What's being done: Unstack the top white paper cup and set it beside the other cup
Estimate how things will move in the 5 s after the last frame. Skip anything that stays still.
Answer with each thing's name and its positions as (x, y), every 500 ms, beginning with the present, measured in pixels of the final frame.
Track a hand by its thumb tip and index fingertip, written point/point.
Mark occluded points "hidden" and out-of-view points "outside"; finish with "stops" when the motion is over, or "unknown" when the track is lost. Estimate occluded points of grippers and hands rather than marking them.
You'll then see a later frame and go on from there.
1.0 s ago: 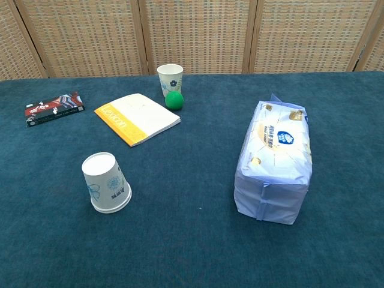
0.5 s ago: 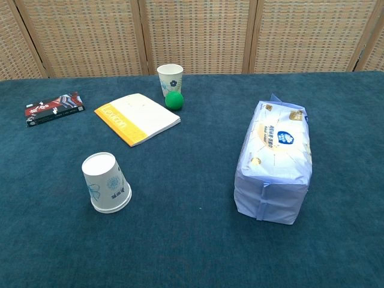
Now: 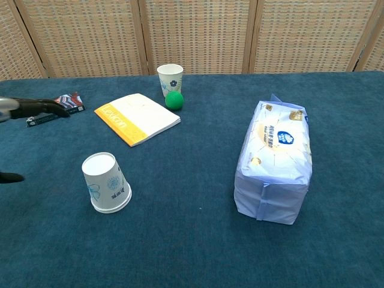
white paper cup with blue flowers: (106, 182) (106, 182) (106, 182) (106, 182) (106, 179) (99, 166) (85, 143) (56, 112) (49, 146) (55, 173) (60, 178)
white paper cup with blue flowers: (107, 184) (107, 184) (107, 184) (107, 184) (106, 182) (103, 176) (106, 181) stops
silver and black robot hand: (23, 178)/(68, 115) (91, 184)/(121, 146) (92, 187)/(116, 155) (94, 185)/(115, 156) (94, 182)/(113, 155) (86, 168)/(105, 141) (70, 144)/(92, 116) (39, 110)/(60, 83) (35, 143)/(53, 119) (40, 169)/(66, 132) outside

